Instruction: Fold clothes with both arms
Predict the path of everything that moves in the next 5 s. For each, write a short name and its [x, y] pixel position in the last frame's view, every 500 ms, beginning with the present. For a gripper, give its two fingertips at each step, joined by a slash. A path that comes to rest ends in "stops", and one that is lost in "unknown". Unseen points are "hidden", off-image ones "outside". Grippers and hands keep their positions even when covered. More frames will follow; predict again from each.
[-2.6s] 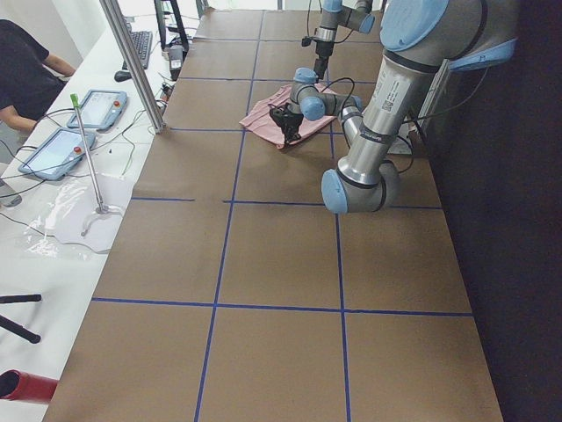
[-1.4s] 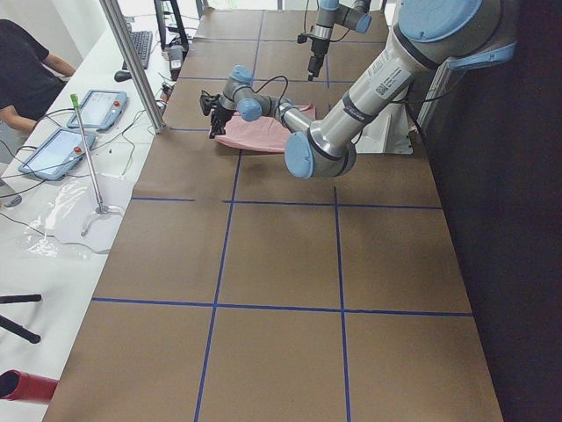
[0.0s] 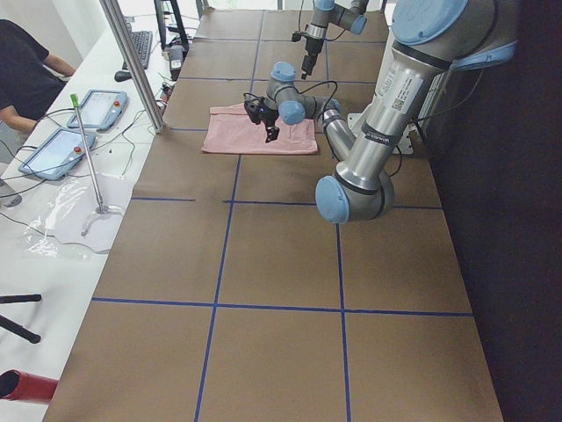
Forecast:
robot's left gripper: [265, 142]/[257, 126] [319, 149]/[306, 136] [329, 152]/[315, 141] [323, 150]/[310, 140] [321, 154]/[309, 144] [318, 153]/[310, 146] [313, 146]/[313, 146] [311, 140]/[311, 140] stops
robot's right gripper: [303, 80]/[309, 76] [302, 81]/[308, 77] [302, 81]/[307, 77] [302, 81]/[307, 77] [301, 81]/[306, 77] [300, 81]/[306, 77] [300, 82]/[306, 78] [296, 93]/[303, 87] [294, 108]/[302, 99] [296, 113]/[304, 104] [300, 115]/[307, 106]

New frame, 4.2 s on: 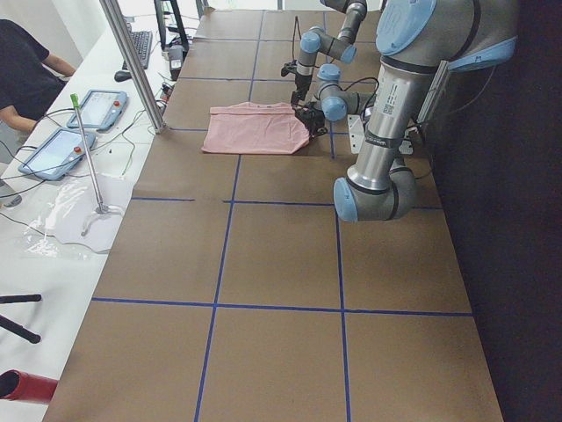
pink cloth: [257, 128] [257, 128] [257, 128] [257, 128] [257, 128] [257, 128] [264, 128] [275, 128] [277, 129] [271, 130] [265, 132]
robot's left gripper: [310, 140]/[310, 139] [310, 138]/[310, 137] [310, 138]/[310, 137] [310, 138]/[310, 138] [310, 138]/[310, 138] [311, 138]/[310, 137] [316, 132]/[316, 132] [330, 126]/[330, 125] [330, 122]/[330, 121] [301, 122]/[301, 122] [283, 131]/[283, 130]
robot's right gripper: [295, 110]/[303, 102] [298, 114]/[305, 105] [300, 115]/[307, 106] [302, 115]/[306, 110] [302, 114]/[304, 112] [301, 113]/[302, 112] [304, 108]/[304, 108] [315, 97]/[315, 97] [314, 95]/[314, 95] [289, 97]/[289, 96] [272, 103]/[272, 103]

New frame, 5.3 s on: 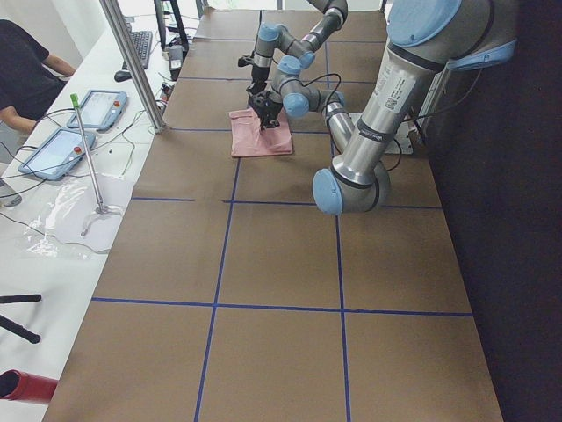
robot's left gripper: [262, 130]/[262, 130] [236, 146]/[229, 135] [231, 147]/[222, 131] [213, 150]/[208, 131] [180, 183]/[185, 162] [169, 236]/[186, 214] [199, 285]/[219, 259] [216, 300]/[233, 273] [222, 303]/[238, 275] stops
robot's right gripper: [255, 106]/[255, 105] [226, 109]/[231, 107] [210, 95]/[222, 89] [207, 68]/[216, 60] [230, 34]/[232, 23] [252, 13]/[252, 6] [262, 9]/[261, 3] [272, 13]/[272, 6] [277, 13]/[277, 7] [276, 4]/outside [279, 4]/outside

